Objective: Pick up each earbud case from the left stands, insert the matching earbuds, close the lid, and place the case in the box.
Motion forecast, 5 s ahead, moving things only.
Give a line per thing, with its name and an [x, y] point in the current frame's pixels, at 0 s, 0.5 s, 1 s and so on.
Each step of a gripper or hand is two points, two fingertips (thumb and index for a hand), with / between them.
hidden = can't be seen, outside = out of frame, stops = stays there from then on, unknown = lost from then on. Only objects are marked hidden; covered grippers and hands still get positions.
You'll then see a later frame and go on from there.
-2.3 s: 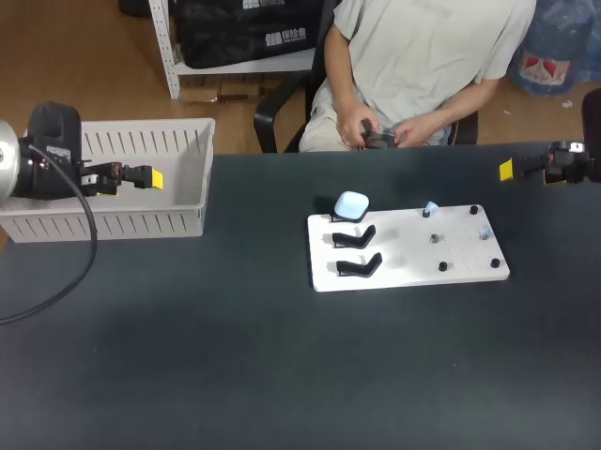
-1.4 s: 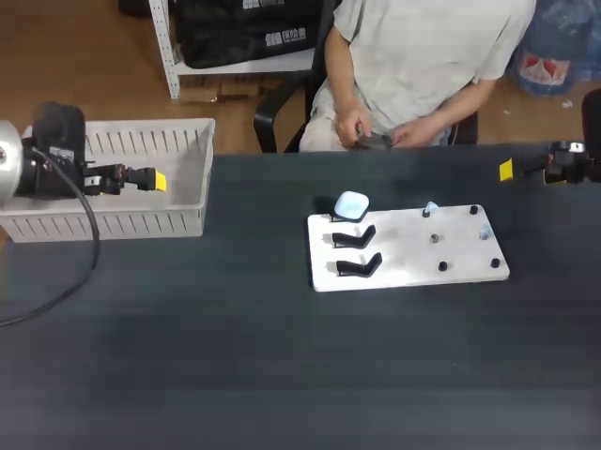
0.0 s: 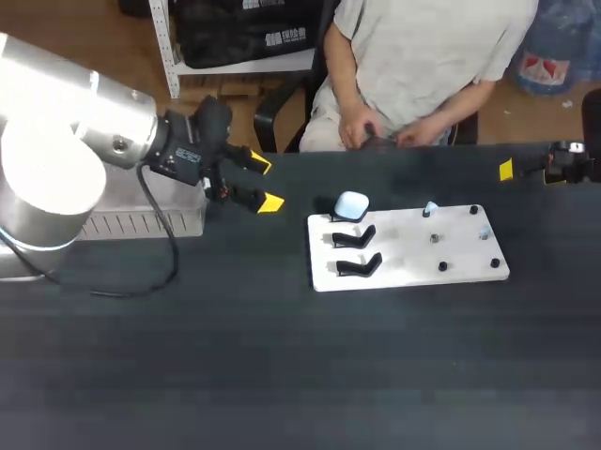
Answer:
light blue earbud case: [351, 205] [351, 205] [351, 205] [351, 205] [351, 205] [351, 205] [351, 205] [350, 203] [345, 191] [340, 178] [336, 169]
robot's left gripper: [267, 169]/[278, 203] [299, 180]/[305, 214] [320, 190]/[321, 221] [329, 196]/[330, 218] [337, 198]/[338, 216] [344, 202]/[345, 218] [348, 202]/[349, 216] [351, 205]/[351, 214] [343, 181]/[343, 190] [342, 159]/[342, 169] [337, 167]/[338, 178]

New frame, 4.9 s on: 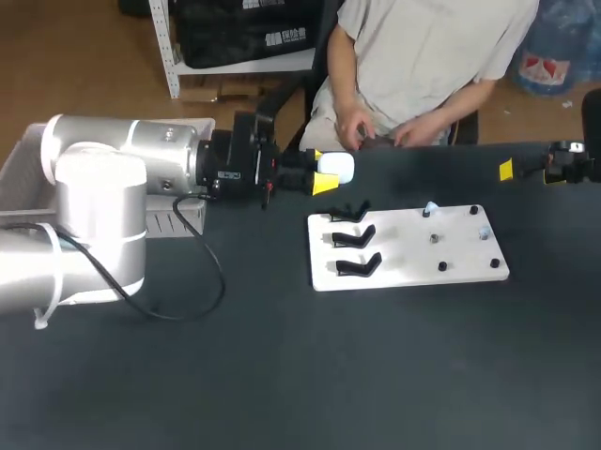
light blue earbud case: [336, 169] [335, 170] [349, 177] [357, 183] [359, 187] stops
hand on the left: [373, 137]/[357, 148] [373, 137]/[357, 148] [373, 138]/[357, 149] [373, 138]/[357, 149] [373, 138]/[357, 149] [373, 137]/[358, 149] [374, 136]/[359, 148] [374, 135]/[360, 148] [373, 134]/[360, 148] [374, 132]/[363, 148] [370, 115]/[359, 133]
robot's left gripper: [338, 167]/[338, 178] [337, 168]/[338, 179] [348, 176]/[349, 188] [364, 183]/[365, 194] stops
robot's right gripper: [505, 175]/[546, 179] [505, 175]/[546, 179] [502, 179]/[543, 181] [483, 199]/[517, 190] [450, 204]/[482, 188] [415, 205]/[450, 187] [390, 197]/[426, 183] [378, 199]/[413, 185] [372, 198]/[408, 185] [372, 197]/[408, 185] [373, 184]/[409, 174]

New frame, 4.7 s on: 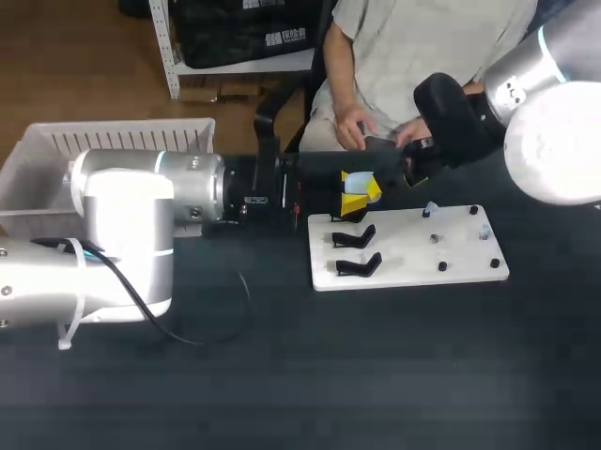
hand on the left: [375, 130]/[364, 148] [368, 105]/[356, 123] [361, 79]/[348, 99] [355, 58]/[342, 79] outside outside outside outside outside outside outside
robot's right gripper: [373, 194]/[409, 183] [373, 175]/[409, 165] [432, 173]/[473, 155] [482, 203]/[531, 184] [485, 222]/[518, 211] [484, 230]/[508, 222] [479, 231]/[502, 224] [477, 234]/[496, 228] [483, 234]/[499, 229] [483, 236]/[498, 232] [483, 234]/[493, 232]

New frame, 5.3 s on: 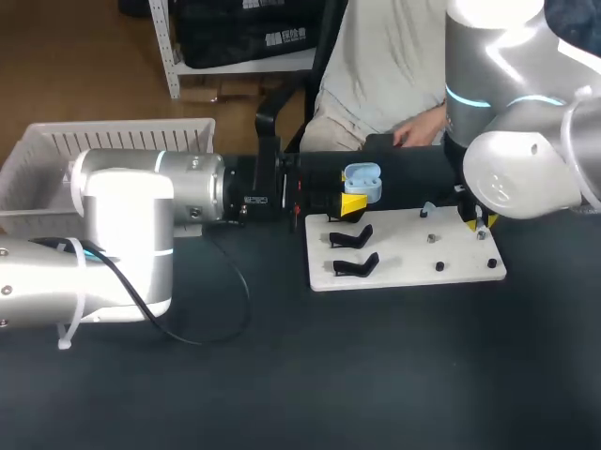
light blue earbud: [480, 224] [467, 208] [432, 187] [404, 175] [395, 171] [381, 162] [379, 161] [375, 162] [371, 164] [370, 168] [371, 172]
robot's right gripper: [478, 228]/[487, 225] [469, 214]/[480, 213] [424, 186]/[436, 185] [400, 175]/[412, 173] [385, 171]/[397, 172] [379, 163]/[391, 165] [377, 162]/[388, 164] [376, 169]/[388, 172] [372, 164]/[382, 167] [370, 170]/[381, 173] [370, 174]/[380, 177]

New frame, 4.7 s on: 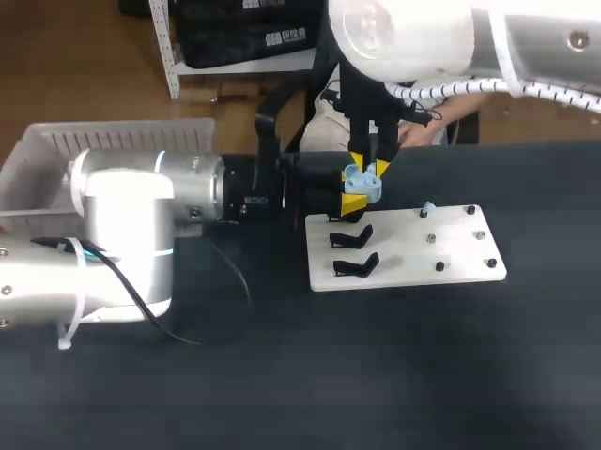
robot's right gripper: [371, 172]/[381, 175] [369, 175]/[379, 178] [369, 177]/[380, 180] [368, 180]/[379, 183] [371, 169]/[388, 175] [409, 155]/[436, 159] [423, 172]/[450, 171] [428, 195]/[450, 193] [427, 206]/[447, 204] [426, 210]/[444, 209] [426, 210]/[441, 210]

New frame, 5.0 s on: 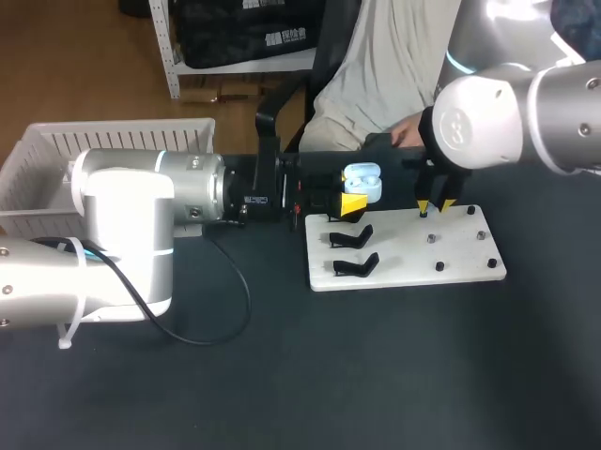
light blue earbud: [430, 207] [433, 196] [436, 185] [441, 158] [434, 142] [427, 144] [402, 152] [384, 159] [369, 165] [362, 169] [360, 171]
hand on the right: [392, 130]/[393, 143] [391, 130]/[393, 143] [391, 130]/[393, 143] [390, 130]/[393, 143] [389, 128]/[390, 141] [388, 121]/[379, 135] [391, 124]/[387, 137] [393, 125]/[387, 138] [392, 123]/[385, 135] [387, 118]/[381, 129] [383, 118]/[378, 129]
robot's right gripper: [426, 210]/[441, 210] [428, 211]/[436, 211] [430, 196]/[439, 196] [443, 160]/[452, 160] [430, 144]/[440, 143] [428, 145]/[439, 144] [399, 156]/[408, 152] [373, 167]/[382, 163] [367, 168]/[376, 163] [358, 172]/[366, 167] [358, 174]/[366, 169]

